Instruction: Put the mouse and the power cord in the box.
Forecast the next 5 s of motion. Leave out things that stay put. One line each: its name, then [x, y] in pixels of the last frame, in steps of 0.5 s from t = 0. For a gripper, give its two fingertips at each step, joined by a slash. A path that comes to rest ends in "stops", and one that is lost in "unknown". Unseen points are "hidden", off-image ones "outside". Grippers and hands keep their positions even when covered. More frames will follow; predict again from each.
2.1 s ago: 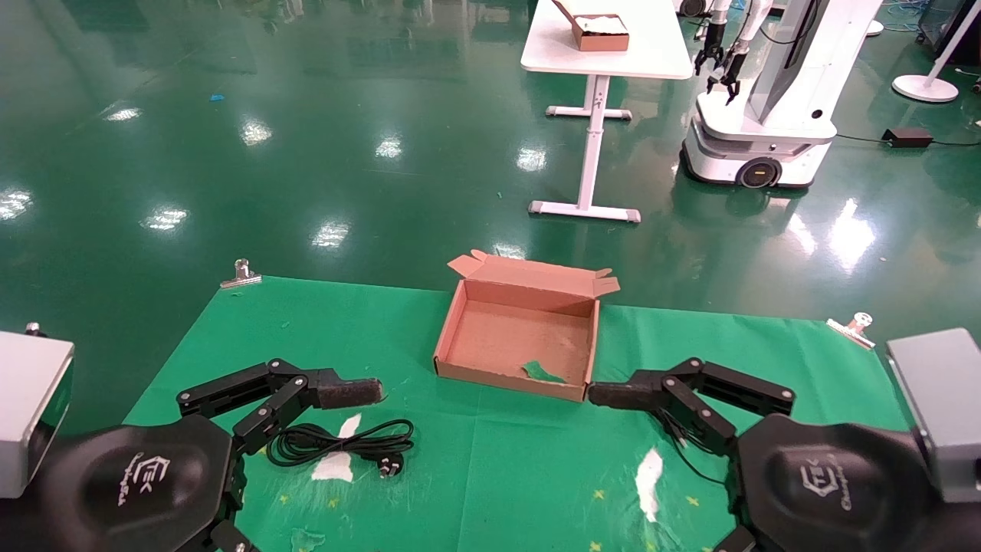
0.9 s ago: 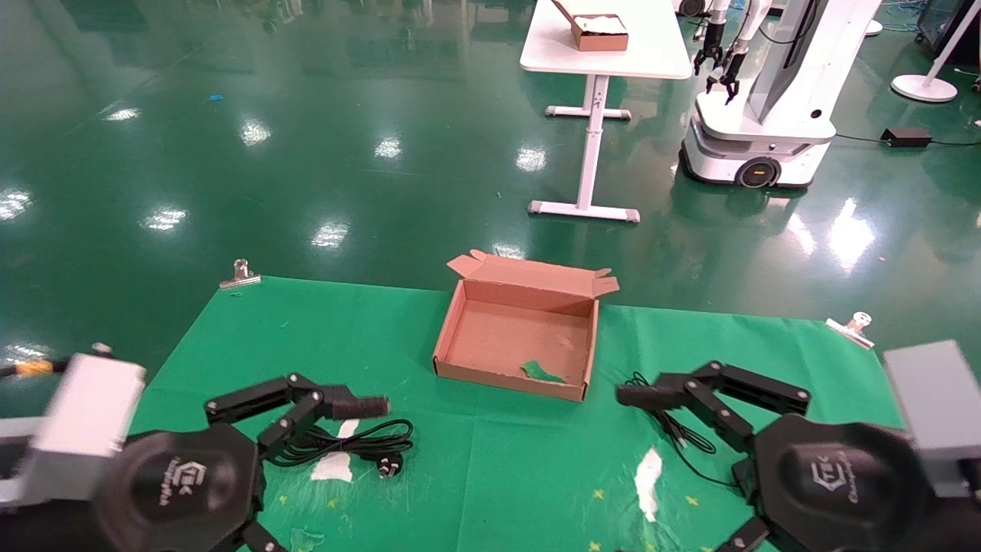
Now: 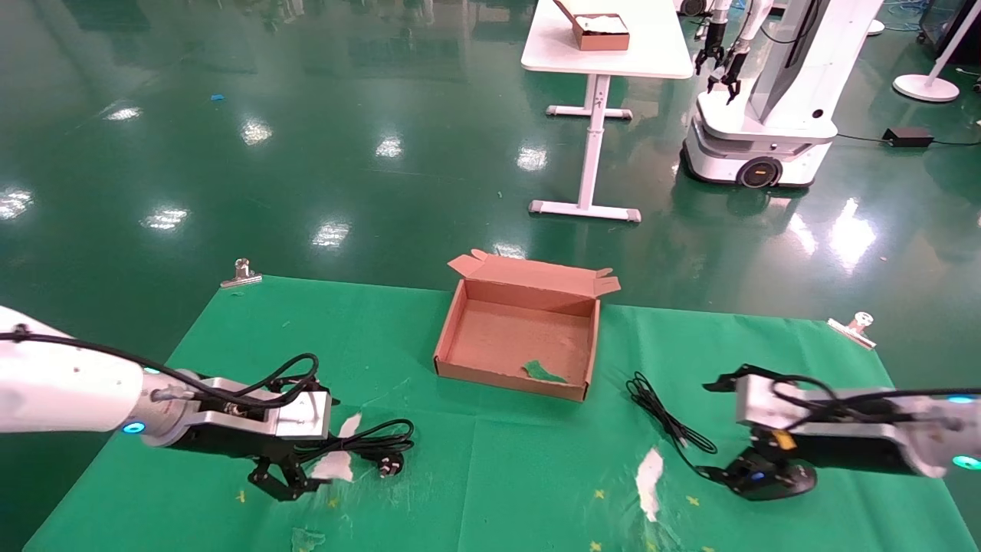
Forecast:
black wired mouse: [773, 475] [773, 475] [773, 475] [773, 475] [773, 475] [772, 475] [770, 473] [769, 470] [721, 398] [610, 270] [539, 319]
bundled black power cord: [340, 446] [340, 446] [340, 446] [340, 446] [341, 446] [344, 441] [350, 431] [351, 405] [351, 323] [364, 199] [404, 122]
robot's left gripper: [329, 471]/[339, 410] [318, 459]/[332, 402] [317, 453]/[329, 398] [317, 450]/[329, 395] [318, 449]/[329, 395] [321, 444]/[330, 402] [326, 433]/[330, 413] [327, 413]/[329, 405] [324, 328]/[323, 323] [350, 210]/[348, 205] [389, 151]/[386, 146]
robot's right gripper: [696, 441]/[706, 381] [678, 427]/[694, 373] [672, 431]/[692, 380] [676, 439]/[697, 390] [677, 437]/[697, 391] [677, 429]/[691, 397] [679, 419]/[684, 406] [680, 407]/[682, 403] [694, 318]/[696, 316] [647, 187]/[650, 184] [550, 231]/[552, 229]

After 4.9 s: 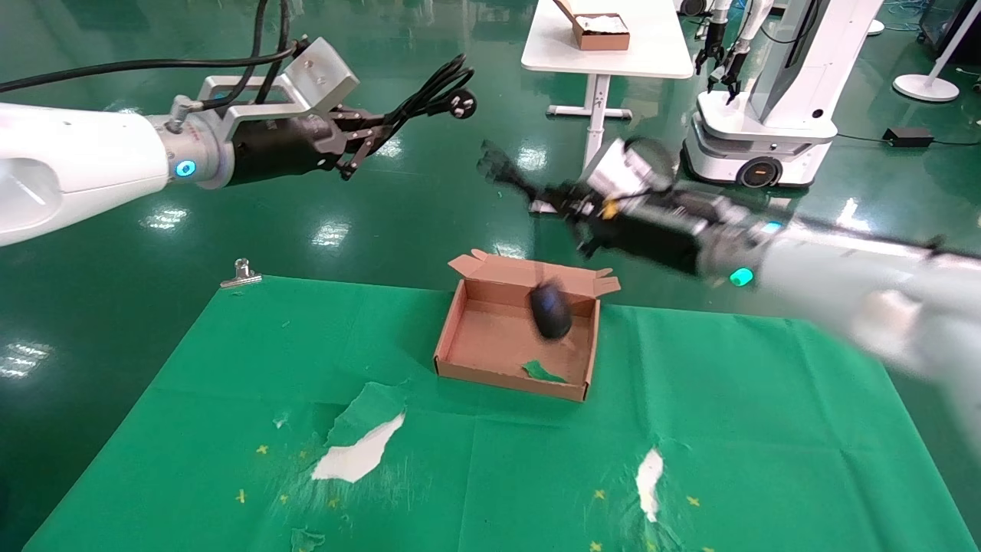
black wired mouse: [549, 310] [500, 357] [513, 353] [526, 350] [537, 347] stops
bundled black power cord: [402, 113] [415, 155] [447, 200] [478, 245] [503, 284] [507, 300] [511, 317] [513, 330] stops
robot's left gripper: [384, 151]/[381, 146] [394, 178]/[391, 173] [405, 207]/[403, 202] [461, 262]/[459, 258] [493, 299]/[491, 295] [515, 295]/[512, 289] [516, 316]/[507, 302] [517, 352]/[494, 319] [491, 380]/[462, 326] [437, 437]/[416, 351] outside/[366, 417]
robot's right gripper: [560, 212]/[562, 209] [547, 290]/[549, 287] [558, 290]/[561, 286] [620, 195]/[636, 178] [714, 137]/[759, 97] [738, 136]/[798, 83] [725, 140]/[787, 85] [694, 163]/[751, 104] [653, 228]/[700, 159] [613, 362]/[641, 269] [596, 539]/[603, 403]

